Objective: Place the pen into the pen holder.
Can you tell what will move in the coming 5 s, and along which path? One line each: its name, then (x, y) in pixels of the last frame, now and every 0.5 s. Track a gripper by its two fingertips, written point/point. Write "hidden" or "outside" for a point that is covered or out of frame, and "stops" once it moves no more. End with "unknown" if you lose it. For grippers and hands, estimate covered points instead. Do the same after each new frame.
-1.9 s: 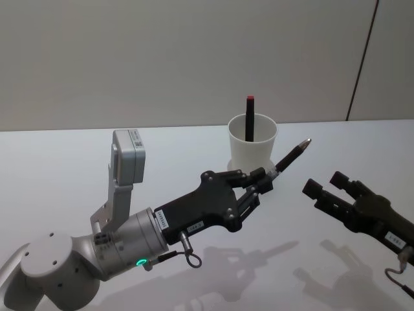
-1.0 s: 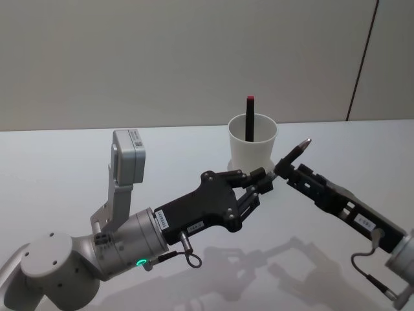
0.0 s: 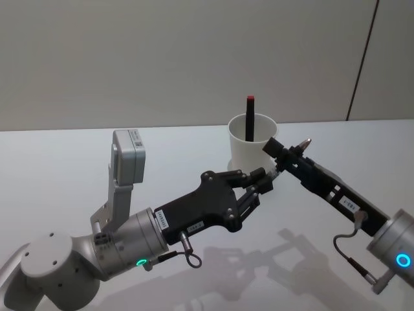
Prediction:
robot's left gripper: (266, 176)/(270, 181) (266, 176)/(270, 181) (266, 176)/(270, 181) (266, 176)/(270, 181) (266, 176)/(270, 181) (266, 176)/(270, 181) (266, 176)/(270, 181) (266, 176)/(270, 181) (265, 174)/(271, 181) (262, 166)/(280, 189) (256, 160)/(285, 197)
robot's right gripper: (269, 141)/(290, 148) (277, 139)/(297, 146) (282, 141)/(301, 148) (279, 139)/(299, 146) (275, 139)/(295, 146) (272, 140)/(291, 146) (275, 141)/(286, 145) (281, 144)/(284, 145) stops

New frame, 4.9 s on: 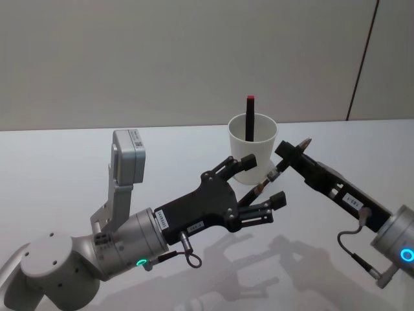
black pen with silver tip: (272, 176) (295, 161) (318, 147) (326, 129) (311, 106) (297, 91) (285, 90) (272, 96) (262, 114) (260, 137) (261, 139)
robot's right gripper: (282, 144)/(284, 145) (305, 136)/(308, 136) (339, 120)/(342, 121) (342, 95)/(346, 95) (319, 70)/(324, 68) (299, 59)/(306, 56) (281, 58)/(288, 56) (266, 72)/(273, 70) (255, 87)/(261, 84) (242, 94)/(263, 86) (232, 99)/(271, 83)

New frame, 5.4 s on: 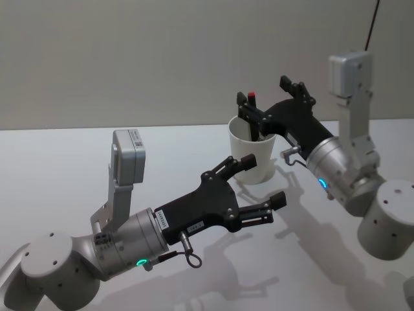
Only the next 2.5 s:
robot's left gripper: (256, 160)/(285, 197) (256, 160)/(285, 197) (246, 153)/(278, 186) (228, 141)/(263, 169) (207, 129)/(245, 154) (184, 116)/(224, 138)
robot's right gripper: (239, 94)/(281, 78) (261, 92)/(305, 77) (287, 115)/(331, 101) (316, 142)/(360, 128) stops

